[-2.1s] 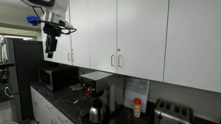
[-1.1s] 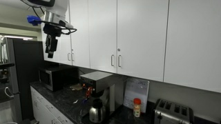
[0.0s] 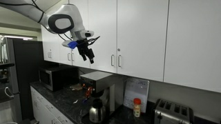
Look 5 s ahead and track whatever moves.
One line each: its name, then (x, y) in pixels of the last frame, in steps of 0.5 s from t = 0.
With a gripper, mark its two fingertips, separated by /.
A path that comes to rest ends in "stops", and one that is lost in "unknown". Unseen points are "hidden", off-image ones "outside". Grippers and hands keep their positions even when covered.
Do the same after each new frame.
gripper: (93, 63)/(86, 61) (93, 63)/(86, 60) (96, 61)/(89, 59) (102, 59)/(95, 57) (109, 58)/(101, 58) (114, 58)/(106, 58) (117, 57)/(110, 57) (119, 57)/(112, 57) (121, 58)/(113, 58) (122, 58)/(114, 58) (122, 58)/(116, 58)

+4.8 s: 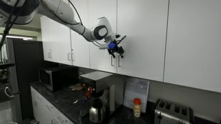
white cabinet door: (142, 39) (142, 39) (142, 39) (142, 39) (141, 39) (140, 39) (139, 39) (138, 39) (137, 40) stops
gripper: (123, 58)/(115, 58) (121, 59)/(118, 59) (120, 59)/(119, 59) (120, 59)/(119, 59) (119, 59)/(118, 59) (117, 60)/(116, 60) (116, 60)/(115, 60) (115, 60)/(114, 60) (114, 61)/(113, 61) stops

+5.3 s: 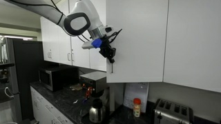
gripper: (114, 62)/(112, 62) (114, 63)/(113, 63) (114, 63)/(113, 63) (114, 63)/(113, 63) (114, 63)/(113, 63) (114, 63)/(113, 63) (114, 63)/(113, 63) (115, 63)/(113, 63) (118, 62)/(113, 62) (114, 58)/(104, 59) (93, 55)/(79, 56)

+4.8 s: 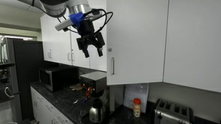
gripper: (101, 56)/(89, 58) (85, 53)/(70, 54) (79, 55)/(65, 55) (76, 58)/(61, 59) (83, 61)/(70, 66) (91, 58)/(82, 67) (98, 53)/(91, 63) (99, 52)/(96, 59) (98, 57)/(98, 57) (100, 59)/(100, 59) (103, 60)/(103, 60)

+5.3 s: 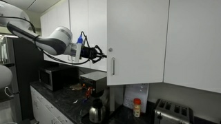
white cabinet door: (136, 41) (137, 42) (138, 43) (138, 43) (140, 44) (142, 45) (145, 46) (148, 47) (153, 49) (157, 50) (158, 51)
gripper: (107, 57)/(107, 57) (114, 58)/(114, 58) (120, 56)/(120, 56) (125, 55)/(125, 56) (130, 54)/(130, 54) (134, 53)/(134, 53) (138, 53)/(138, 53) (142, 53)/(142, 53) (148, 53)/(148, 53) (150, 60)/(150, 60) (140, 69)/(140, 69)

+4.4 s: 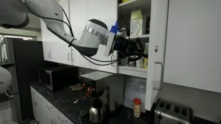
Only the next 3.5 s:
gripper: (151, 58)/(151, 58) (142, 68)/(142, 68) (133, 70)/(132, 70) (121, 69)/(121, 69) (112, 65)/(112, 65) (106, 60)/(106, 60) (102, 56)/(102, 56) (101, 54)/(97, 53)

